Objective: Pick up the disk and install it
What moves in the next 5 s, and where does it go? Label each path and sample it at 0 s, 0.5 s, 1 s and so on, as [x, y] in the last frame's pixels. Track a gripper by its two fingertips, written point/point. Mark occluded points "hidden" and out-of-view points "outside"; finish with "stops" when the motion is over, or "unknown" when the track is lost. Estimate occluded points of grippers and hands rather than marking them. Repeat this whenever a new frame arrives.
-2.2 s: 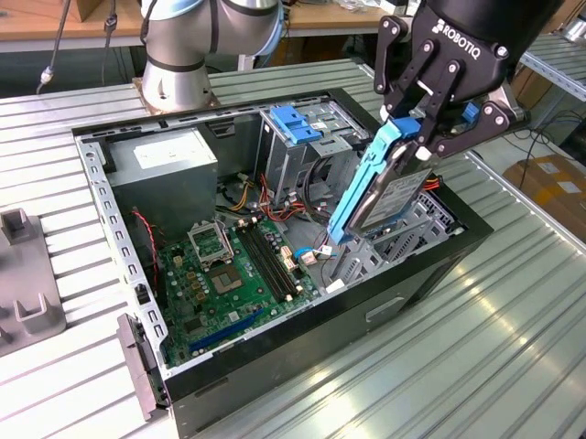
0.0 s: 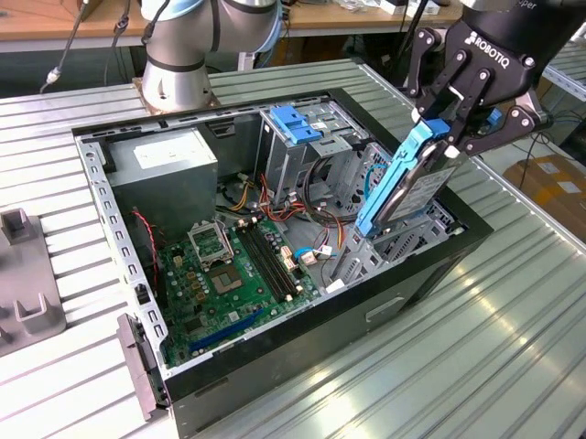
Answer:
hard disk in blue caddy: [420, 174] [421, 176] [422, 177] [422, 178] [419, 179] [418, 182] [417, 184] [414, 188] [412, 192] [410, 194] [399, 209]
gripper: [414, 146]/[432, 165] [418, 147]/[435, 166] [418, 148]/[436, 167] [417, 149]/[434, 168] [415, 151]/[432, 169] [414, 153]/[430, 172] [413, 156]/[429, 175] [410, 161]/[426, 179] [408, 165]/[424, 183] stops

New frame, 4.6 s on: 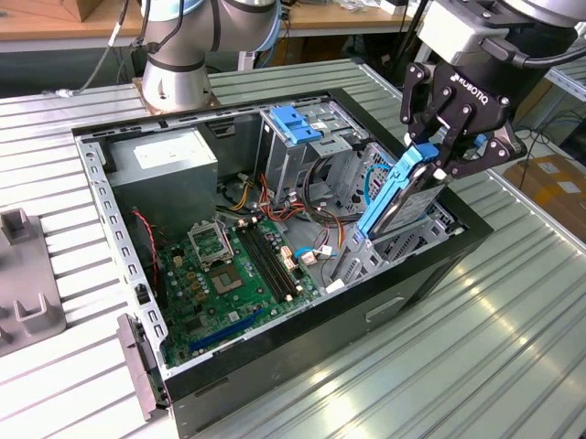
hard disk in blue caddy: [410, 194] [396, 213] [382, 233] [376, 241] stops
gripper: [408, 166]/[423, 184] [406, 163]/[426, 186] [406, 161]/[426, 184] [409, 168]/[419, 179] [411, 183]/[411, 183] [411, 187]/[411, 188] [411, 192]/[412, 192] [412, 197]/[412, 197] [410, 203]/[410, 203] [407, 207]/[407, 208] [404, 212]/[404, 212]

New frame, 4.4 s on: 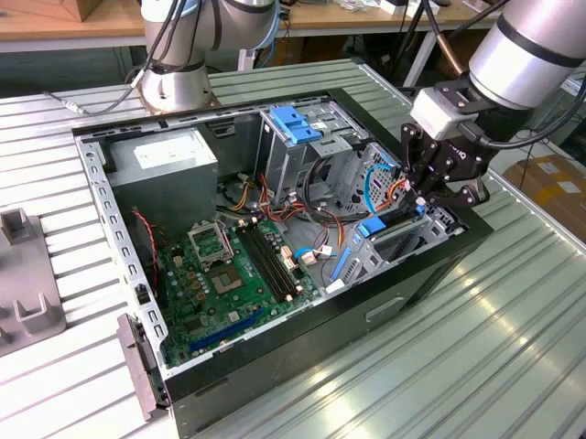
gripper: [408, 206]/[408, 207] [405, 211]/[405, 211] [402, 217]/[402, 217] [401, 219]/[401, 219] [407, 212]/[407, 212] [414, 206]/[414, 206] [425, 195]/[425, 196] [431, 189]/[431, 189] stops

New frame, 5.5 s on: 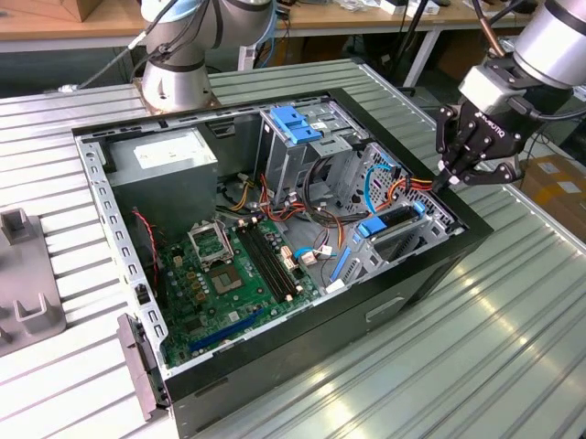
gripper: [439, 186]/[439, 186] [444, 184]/[444, 184] [448, 181]/[448, 181] [450, 176]/[450, 176] stops

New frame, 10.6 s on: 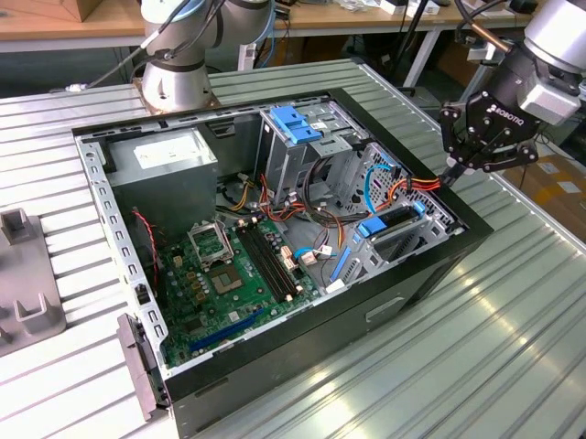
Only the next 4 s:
gripper: [448, 178]/[448, 178] [448, 179]/[448, 179] [448, 179]/[448, 179] [448, 179]/[448, 180] [448, 180]/[449, 180] [446, 179]/[451, 181] [440, 176]/[457, 183] [438, 178]/[455, 184] [435, 179]/[452, 185]

